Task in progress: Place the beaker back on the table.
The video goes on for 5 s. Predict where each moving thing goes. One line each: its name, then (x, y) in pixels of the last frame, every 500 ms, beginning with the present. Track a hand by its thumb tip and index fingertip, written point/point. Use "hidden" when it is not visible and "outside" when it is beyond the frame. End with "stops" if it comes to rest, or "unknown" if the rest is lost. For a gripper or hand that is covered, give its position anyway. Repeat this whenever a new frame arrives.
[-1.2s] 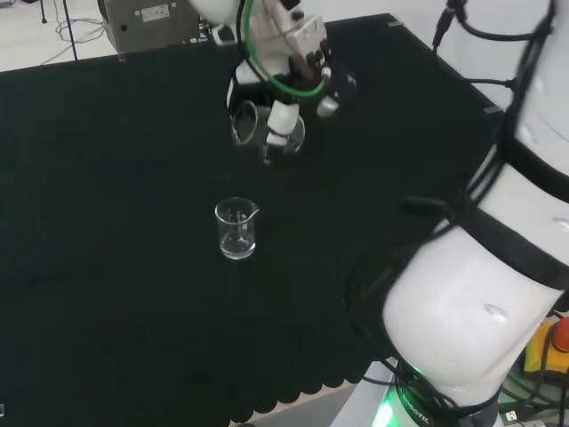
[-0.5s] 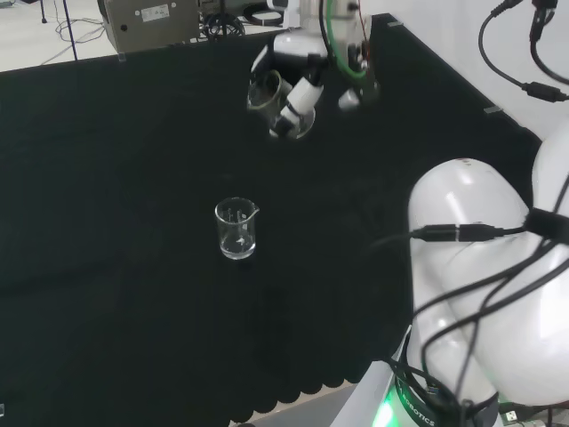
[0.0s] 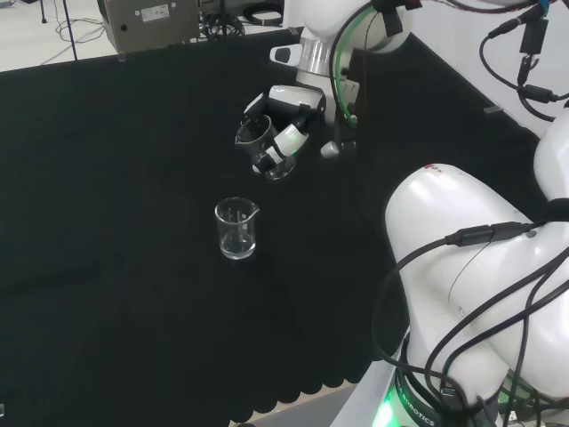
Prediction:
clear glass beaker: (266, 147) (263, 144) (260, 141) (263, 140) (264, 144) (262, 149) (261, 153) (260, 156) (261, 158) stops
white and black robot hand: (256, 169)/(244, 120) (251, 166)/(243, 117) (246, 163)/(242, 115) (249, 161)/(246, 112) (249, 164)/(249, 116) (247, 168)/(248, 121) (246, 171)/(247, 126) (245, 172)/(247, 129) (246, 174)/(248, 133) (249, 177)/(249, 141) (253, 174)/(248, 134)

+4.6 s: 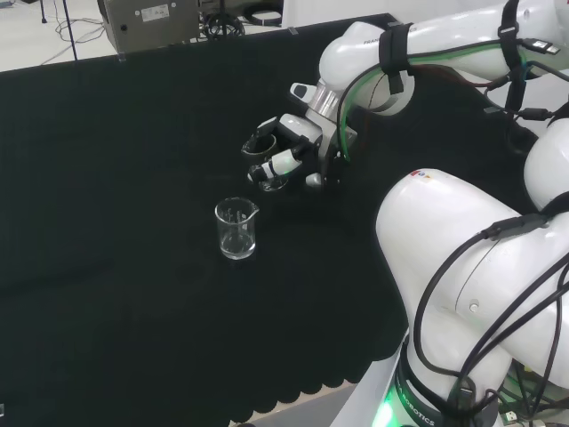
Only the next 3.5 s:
white and black robot hand: (250, 177)/(249, 142) (253, 173)/(247, 132) (255, 169)/(249, 124) (256, 166)/(251, 118) (253, 167)/(251, 120) (251, 166)/(251, 119) (249, 157)/(250, 106) (252, 143)/(252, 88)

